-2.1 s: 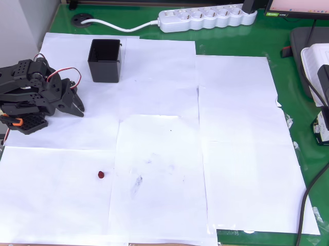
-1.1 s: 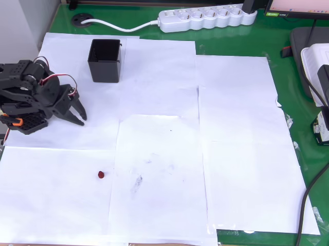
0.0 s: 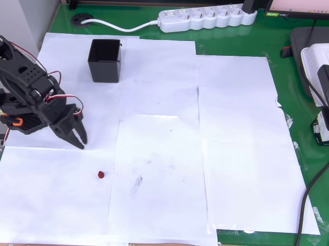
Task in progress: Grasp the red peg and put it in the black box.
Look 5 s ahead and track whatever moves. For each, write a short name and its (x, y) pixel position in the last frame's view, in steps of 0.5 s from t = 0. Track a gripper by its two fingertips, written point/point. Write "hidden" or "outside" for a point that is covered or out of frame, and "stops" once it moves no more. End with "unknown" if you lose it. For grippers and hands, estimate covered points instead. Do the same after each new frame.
black robot gripper: (83, 148)/(86, 143) (101, 150)/(103, 145) (120, 134)/(122, 129) (113, 146)/(116, 141) (99, 162)/(105, 155) (96, 165)/(111, 151) (93, 169)/(115, 142) (91, 174)/(114, 145) (95, 181)/(118, 152) (96, 183)/(119, 154) (93, 181)/(116, 152)

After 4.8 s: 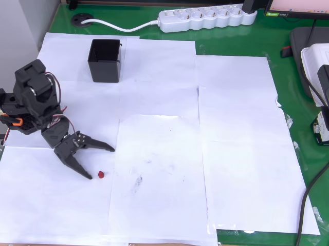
black robot gripper: (91, 178)/(114, 150) (96, 185)/(119, 156) (96, 182)/(119, 153) (98, 181)/(120, 154) (103, 181)/(121, 160) (100, 179)/(118, 160) (95, 179)/(115, 158) (96, 179)/(115, 159) (98, 179)/(116, 161) (101, 178)/(116, 162) (103, 177)/(116, 164)

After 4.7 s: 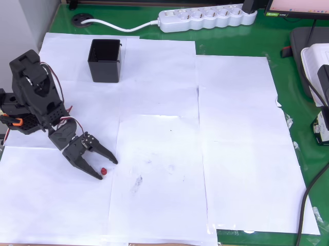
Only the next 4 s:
red peg: (104, 171) (106, 170) (109, 169) (107, 138) (103, 85) (100, 43) hidden hidden hidden
black robot gripper: (102, 178)/(117, 163) (104, 176)/(115, 165) (107, 175)/(114, 166) (106, 142)/(110, 135) (103, 90)/(105, 83) (101, 49)/(101, 40) (102, 53)/(101, 42) (97, 80)/(97, 74) (88, 115)/(89, 110)

